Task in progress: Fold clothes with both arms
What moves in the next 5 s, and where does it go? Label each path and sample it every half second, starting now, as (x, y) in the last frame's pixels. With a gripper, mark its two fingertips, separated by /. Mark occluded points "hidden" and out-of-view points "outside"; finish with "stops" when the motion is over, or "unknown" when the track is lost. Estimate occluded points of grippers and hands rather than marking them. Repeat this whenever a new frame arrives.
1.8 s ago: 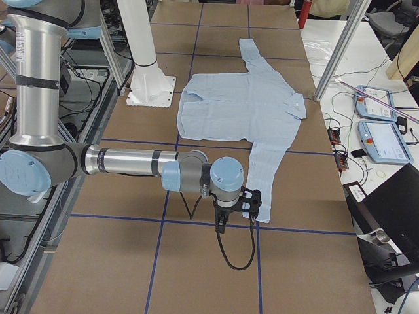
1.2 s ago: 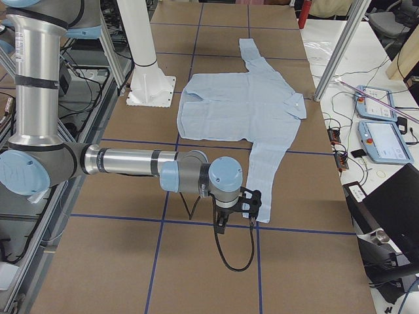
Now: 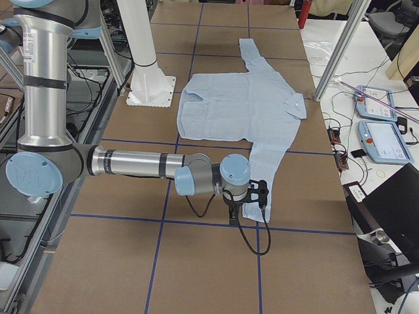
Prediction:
robot's right gripper: (235, 197)/(235, 220) (244, 200)/(246, 221) (252, 197)/(254, 217) (248, 204)/(249, 222) (245, 205)/(246, 222) (245, 208)/(246, 220) (246, 211)/(246, 216) (253, 204)/(253, 204) (267, 161)/(267, 161) (272, 105)/(272, 105) (274, 73)/(274, 74)

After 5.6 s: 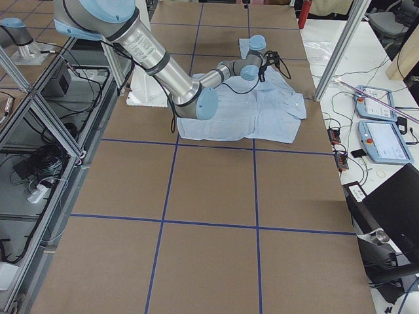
robot's left gripper: (248, 5)/(245, 9) (248, 5)/(246, 10) (249, 5)/(247, 10) (251, 14)/(250, 19) (247, 25)/(247, 29) (239, 35)/(241, 39) (239, 36)/(241, 41) (239, 38)/(241, 41) stops
robot's right gripper: (262, 80)/(262, 80) (258, 78)/(259, 82) (255, 69)/(258, 80) (256, 70)/(258, 81) (259, 82)/(262, 92) (260, 90)/(265, 101) (259, 98)/(264, 110) (259, 100)/(264, 112) stops

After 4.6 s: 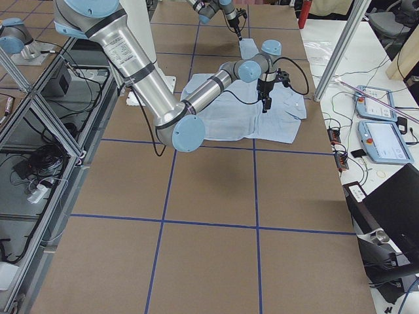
robot's left gripper: (240, 40)/(240, 41) (243, 40)/(243, 40) (252, 44)/(252, 44) (256, 49)/(256, 49) (268, 55)/(268, 55) (275, 56)/(275, 56) (271, 65)/(271, 65) (264, 86)/(264, 85) (256, 101)/(256, 101) (249, 106)/(253, 107) (243, 99)/(249, 100)
robot's right gripper: (259, 101)/(264, 113) (258, 106)/(262, 118) (251, 126)/(257, 139) (244, 145)/(251, 159) (240, 153)/(248, 167) (239, 154)/(247, 168) (238, 156)/(246, 170) (237, 159)/(245, 173) (237, 160)/(245, 174) (239, 158)/(246, 172) (240, 154)/(247, 168)

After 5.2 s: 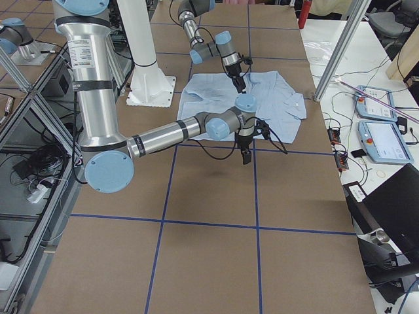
robot's left gripper: (240, 94)/(245, 97) (229, 73)/(231, 77) (223, 66)/(223, 71) (222, 65)/(221, 71) (222, 65)/(221, 71) (222, 65)/(222, 70) (222, 65)/(222, 70) (222, 65)/(222, 70) (223, 65)/(222, 70) (222, 65)/(222, 71) (217, 65)/(216, 71)
robot's right gripper: (240, 149)/(246, 164) (225, 139)/(227, 154) (206, 127)/(205, 141) (191, 127)/(190, 140) (187, 129)/(186, 142) (186, 132)/(186, 142) (186, 134)/(186, 141) (185, 135)/(185, 142) (185, 137)/(185, 141) (185, 135)/(185, 135) (187, 132)/(187, 132)

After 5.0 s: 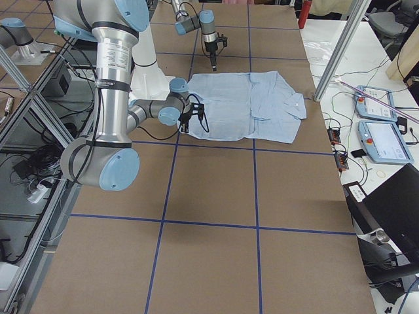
robot's left gripper: (216, 66)/(215, 71) (206, 69)/(206, 75) (202, 70)/(202, 76) (198, 71)/(198, 77) (197, 72)/(197, 77) (197, 73)/(197, 77) (197, 74)/(197, 77) (196, 74)/(196, 77) (196, 75)/(195, 78) (195, 76)/(195, 77) (195, 74)/(195, 74)

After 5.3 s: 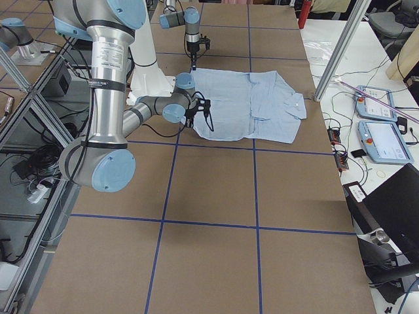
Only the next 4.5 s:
light blue shirt: (245, 105) (245, 105) (245, 105) (246, 105) (247, 105) (248, 105) (249, 105) (253, 104) (256, 104) (260, 103)
robot's left gripper: (194, 71)/(194, 71) (194, 70)/(194, 70) (195, 69)/(195, 69) (197, 69)/(197, 69) (196, 68)/(196, 68) (197, 68)/(197, 68) (205, 64)/(205, 64) (212, 61)/(212, 61) (221, 56)/(221, 56) (235, 56)/(235, 56)
robot's right gripper: (192, 126)/(192, 126) (195, 125)/(195, 125) (197, 124)/(197, 124) (199, 124)/(199, 124) (200, 124)/(200, 124) (203, 123)/(203, 123) (205, 121)/(205, 122) (210, 119)/(210, 119) (228, 114)/(228, 114) (254, 114)/(254, 114)

